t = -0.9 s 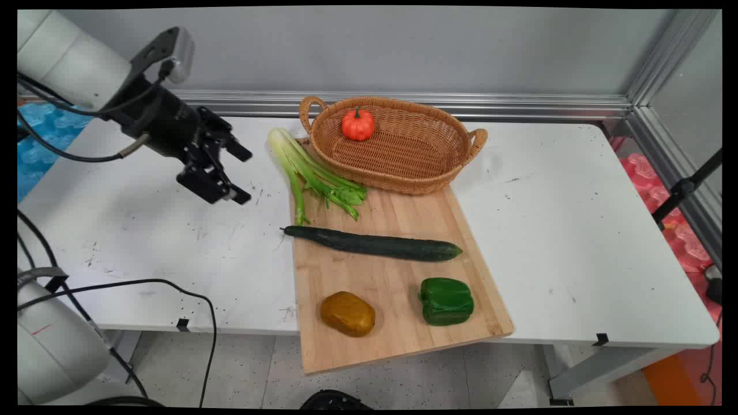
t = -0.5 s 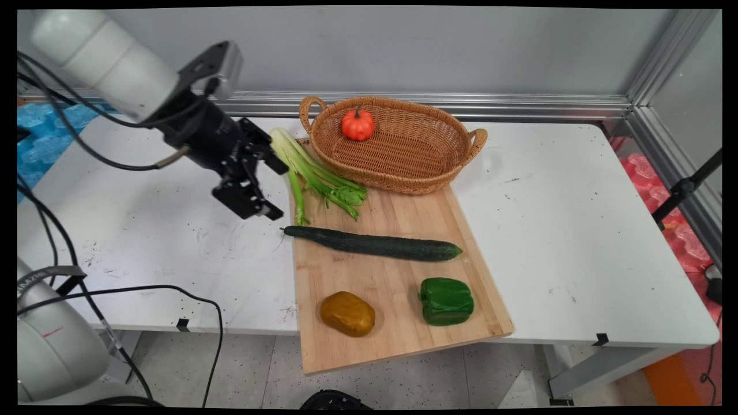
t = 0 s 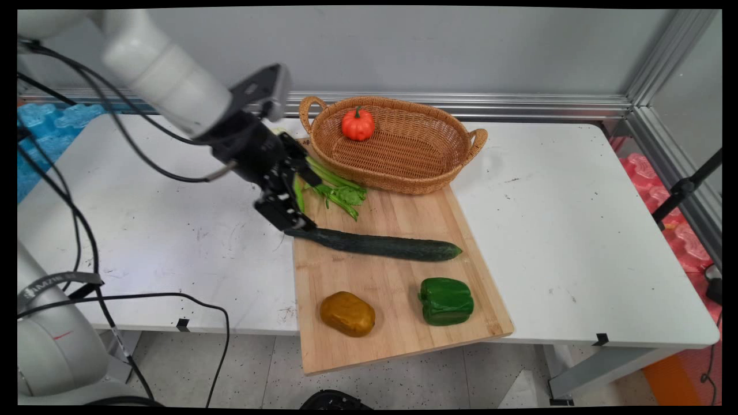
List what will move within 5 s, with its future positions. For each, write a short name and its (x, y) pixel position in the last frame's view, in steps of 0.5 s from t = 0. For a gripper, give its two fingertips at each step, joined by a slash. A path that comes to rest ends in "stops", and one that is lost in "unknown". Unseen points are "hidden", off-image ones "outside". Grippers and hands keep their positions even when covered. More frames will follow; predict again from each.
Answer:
long dark green cucumber: (374, 244) (374, 244) (374, 244) (374, 244) (372, 237) (368, 211) (359, 160) (351, 110) (356, 87) (365, 87) (374, 93)
black two-finger gripper: (310, 228)/(318, 182) (345, 246)/(354, 202) (366, 259)/(375, 217) (377, 256)/(383, 231) (378, 246)/(383, 229) (373, 220)/(378, 202) (364, 169)/(370, 152) (358, 119)/(364, 103) (362, 95)/(368, 80) (368, 94)/(376, 80) (373, 100)/(384, 86)

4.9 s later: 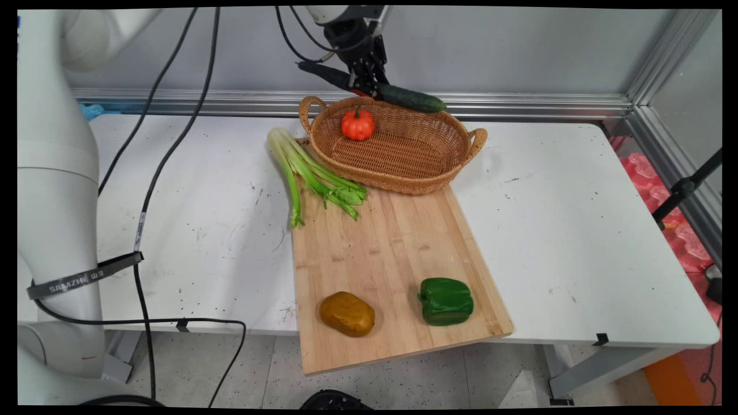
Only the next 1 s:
long dark green cucumber: (372, 89) (377, 105) (381, 120)
black two-finger gripper: (372, 96)/(382, 83) (374, 111)/(389, 94) (376, 125)/(396, 105)

